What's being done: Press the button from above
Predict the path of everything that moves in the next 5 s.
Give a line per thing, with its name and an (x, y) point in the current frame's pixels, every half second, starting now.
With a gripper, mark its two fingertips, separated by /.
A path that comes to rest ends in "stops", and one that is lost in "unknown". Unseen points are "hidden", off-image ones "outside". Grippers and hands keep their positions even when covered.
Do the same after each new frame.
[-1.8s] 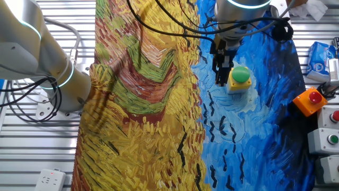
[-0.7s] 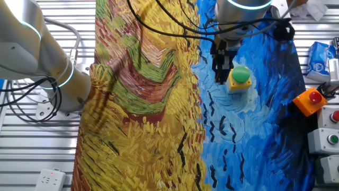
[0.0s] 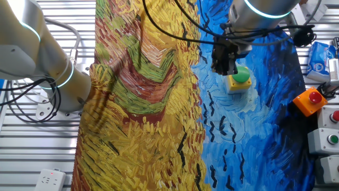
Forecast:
gripper: (214, 66)/(216, 72) (214, 70)/(214, 70) (221, 68)/(221, 68) (225, 68)/(225, 68) (227, 66)/(227, 66) (218, 71)/(218, 71) (219, 68)/(219, 68) (221, 68)/(221, 68) (226, 76)/(226, 76) (228, 74)/(228, 74) (229, 75)/(229, 75)

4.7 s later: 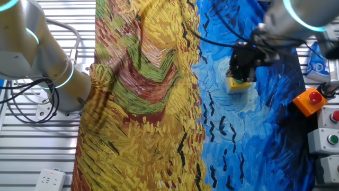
gripper: (229, 75)/(229, 75) (227, 71)/(227, 71) (213, 70)/(213, 70) (206, 74)/(206, 74) (209, 74)/(209, 74) (210, 74)/(210, 74) (208, 73)/(208, 73) (209, 74)/(209, 74) (218, 74)/(218, 74) (221, 75)/(221, 75) (213, 77)/(213, 77)

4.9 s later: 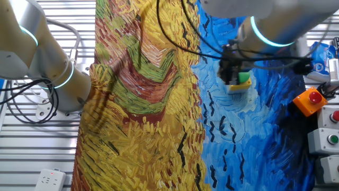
gripper: (221, 74)/(221, 74) (202, 79)/(202, 79) (210, 76)/(210, 76) (224, 74)/(224, 74) (229, 73)/(229, 73) stops

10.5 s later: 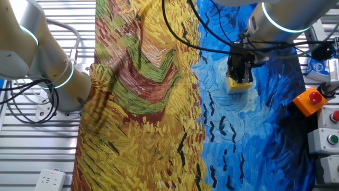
gripper: (230, 74)/(230, 74) (230, 74)/(230, 74) (239, 70)/(239, 70) (245, 69)/(245, 69) (245, 67)/(245, 67) (246, 62)/(246, 62) (246, 63)/(246, 63) (247, 67)/(247, 67) (247, 69)/(247, 69) (248, 72)/(248, 72) (250, 69)/(250, 69)

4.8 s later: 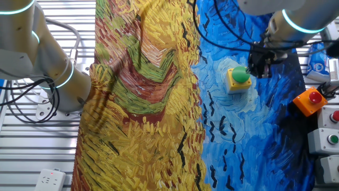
gripper: (248, 72)/(248, 72) (249, 71)/(249, 71) (242, 73)/(242, 73) (242, 73)/(242, 73) (242, 73)/(242, 73) (242, 74)/(242, 74) (241, 75)/(241, 75) (242, 73)/(242, 73) (243, 70)/(243, 70) stops

